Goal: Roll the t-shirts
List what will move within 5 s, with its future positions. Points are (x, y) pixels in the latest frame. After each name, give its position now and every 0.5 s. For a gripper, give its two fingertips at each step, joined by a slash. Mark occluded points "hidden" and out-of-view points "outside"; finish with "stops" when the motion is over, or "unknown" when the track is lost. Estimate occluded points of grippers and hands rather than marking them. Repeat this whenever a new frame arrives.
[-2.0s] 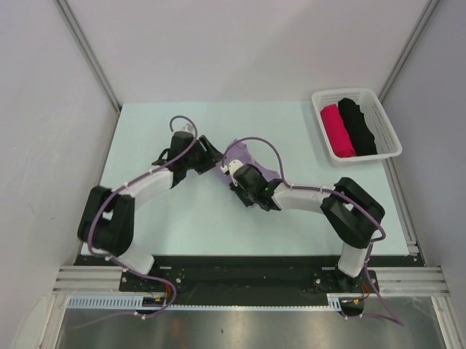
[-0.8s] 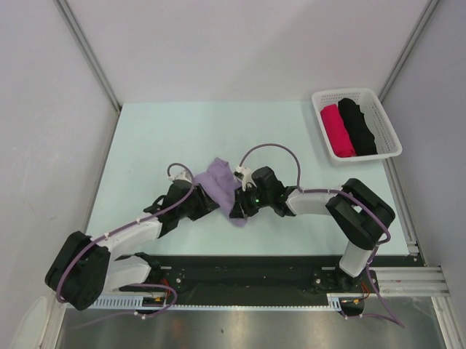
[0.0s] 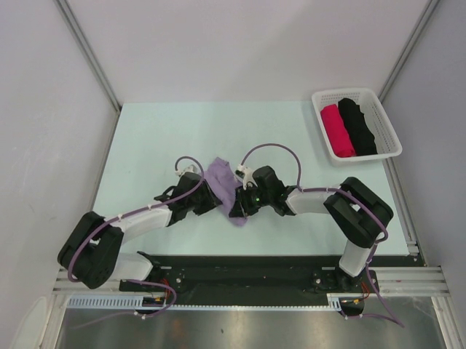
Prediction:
purple t-shirt: (226, 189) (228, 187) (229, 185) (231, 182) (234, 180) stops
robot's left gripper: (213, 206)/(220, 202) (217, 200)/(224, 196) (222, 192)/(229, 188) (226, 185)/(234, 181) (217, 176)/(225, 172) (220, 169)/(227, 165) (222, 157)/(227, 154) (218, 161)/(221, 159) (222, 160)/(226, 158) stops
robot's right gripper: (230, 215)/(233, 214) (235, 213)/(245, 209) (241, 207)/(252, 200) (241, 205)/(250, 198) (248, 200)/(252, 197) (246, 200)/(250, 198) (245, 199)/(249, 197) (242, 199)/(251, 195) (244, 177)/(262, 175) (244, 179)/(260, 183) (238, 181)/(253, 186)

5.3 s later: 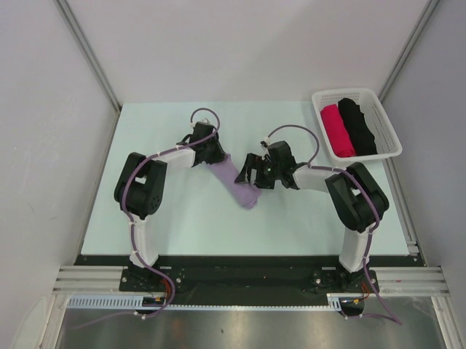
purple t-shirt: (234, 179) (237, 178) (242, 177) (294, 131) (363, 104) (353, 123) (350, 128) stops
robot's left gripper: (224, 159)/(227, 157) (224, 159)/(228, 157) (213, 157)/(223, 153) (203, 184)/(213, 182) (206, 193)/(215, 191) stops
robot's right gripper: (236, 182)/(252, 186) (242, 184)/(244, 184) (250, 180)/(251, 180) (298, 138)/(300, 138) (369, 110)/(371, 111) (358, 130)/(359, 130) (356, 134)/(360, 137) (357, 128)/(369, 135) (359, 112)/(367, 115) (350, 120)/(354, 122) (347, 118)/(358, 124)

